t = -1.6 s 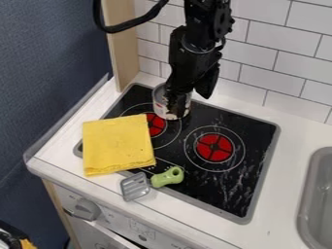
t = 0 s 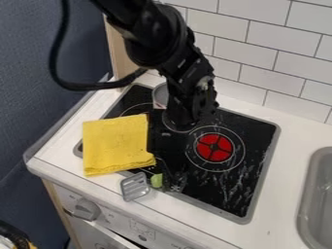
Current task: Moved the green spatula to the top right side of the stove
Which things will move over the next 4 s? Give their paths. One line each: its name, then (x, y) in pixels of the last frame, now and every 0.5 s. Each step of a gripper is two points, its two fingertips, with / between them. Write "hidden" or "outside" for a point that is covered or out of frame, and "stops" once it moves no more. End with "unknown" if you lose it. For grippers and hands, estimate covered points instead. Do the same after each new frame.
spatula with green handle: (151, 183) (153, 178) (154, 173) (171, 162) (198, 148) (225, 134) (243, 126) (246, 127) (250, 127)
black robot gripper: (176, 191)/(167, 167) (175, 188)/(168, 167) (174, 184)/(169, 166) (188, 175)/(186, 159) (212, 162)/(214, 146) (236, 149)/(242, 134) (253, 142)/(260, 128) (253, 137)/(267, 119) (252, 125)/(276, 103)

